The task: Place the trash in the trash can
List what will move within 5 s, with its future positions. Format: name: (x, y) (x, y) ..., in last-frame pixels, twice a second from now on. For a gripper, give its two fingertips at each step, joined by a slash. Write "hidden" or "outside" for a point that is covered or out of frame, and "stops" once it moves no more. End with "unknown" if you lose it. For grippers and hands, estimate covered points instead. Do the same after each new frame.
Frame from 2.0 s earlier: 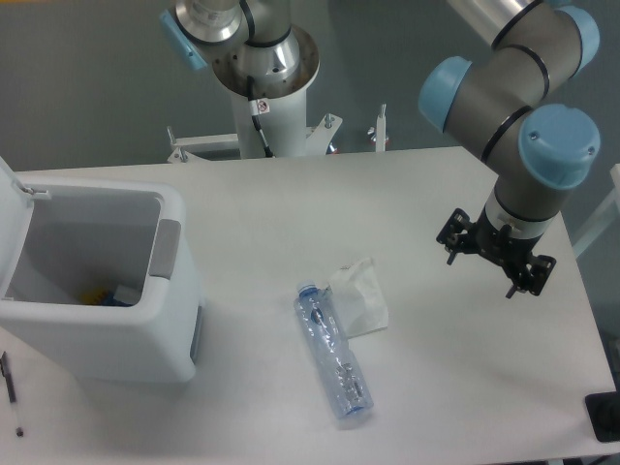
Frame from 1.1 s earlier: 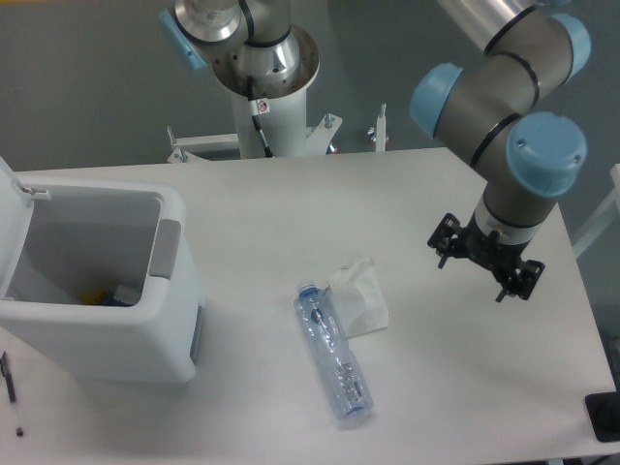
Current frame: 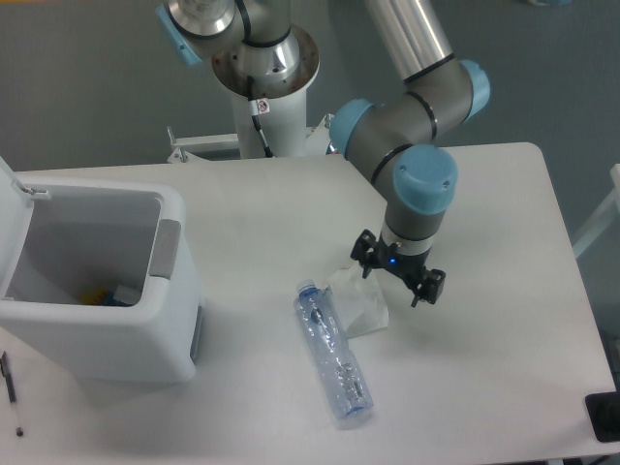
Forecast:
white crumpled wrapper: (358, 297) (358, 297) (363, 305) (379, 315) (396, 324) (387, 337) (378, 349) (321, 328) (264, 307) (180, 270) (122, 256)
clear plastic bottle: (333, 353) (333, 353) (328, 356) (316, 359) (324, 356) (323, 357) stops
gripper: (411, 301)/(366, 274) (382, 308)/(344, 286) (354, 304)/(352, 302) (372, 301)/(372, 301) (387, 308)/(387, 308) (382, 330)/(382, 330) (357, 328)/(357, 328) (319, 307)/(319, 307) (259, 285)/(259, 285) (159, 233)/(159, 233) (114, 230)/(80, 213)

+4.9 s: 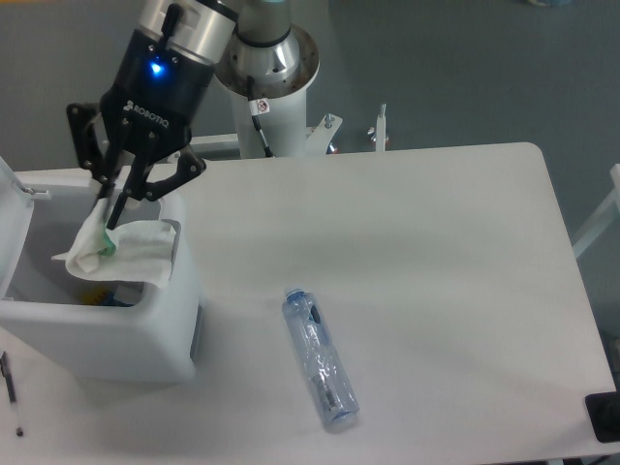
white crumpled wrapper: (123, 249) (120, 279) (112, 289) stops
gripper: (110, 225)/(94, 217) (143, 238)/(66, 200) (220, 277)/(141, 247) (313, 334)/(241, 316) (350, 353)/(282, 343) (387, 373)/(324, 373) (392, 387)/(334, 393) (376, 395)/(320, 404) (367, 400)/(311, 407) (364, 399)/(310, 405) (349, 405)/(306, 408)

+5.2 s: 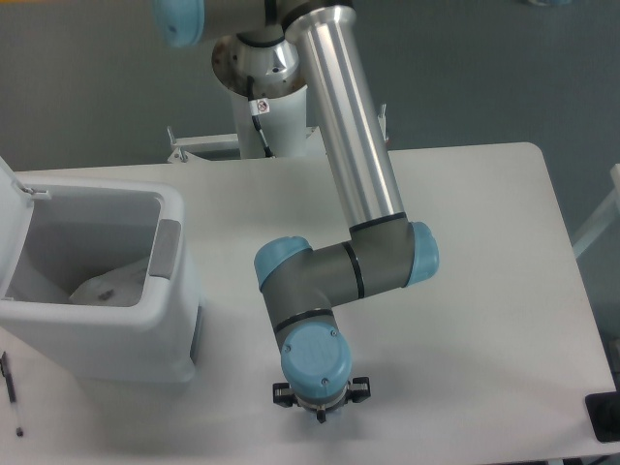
clear plastic bottle: (318, 357) (317, 347) (320, 349) (318, 346) (286, 336) (225, 307) (152, 282) (82, 272) (58, 273) (95, 298) (107, 310)
gripper: (339, 402)/(309, 404) (330, 390)/(314, 390) (337, 395)/(321, 396) (348, 405)/(327, 406) (307, 379)/(282, 377) (230, 349)/(200, 337) (136, 315)/(105, 296) (66, 302)/(32, 279) (49, 312)/(6, 280) (74, 322)/outside (187, 333)/(102, 282)

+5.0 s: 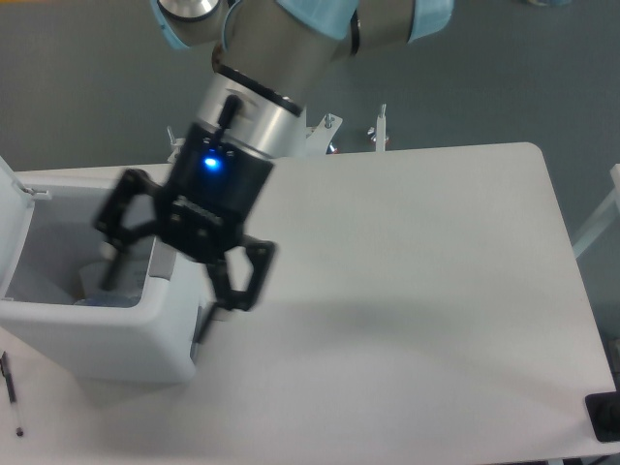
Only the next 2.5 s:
gripper: (187, 333)/(102, 282) (330, 385)/(246, 347) (439, 364)/(356, 337) (511, 333)/(441, 305) (526, 307)/(469, 272) (522, 306)/(468, 270)

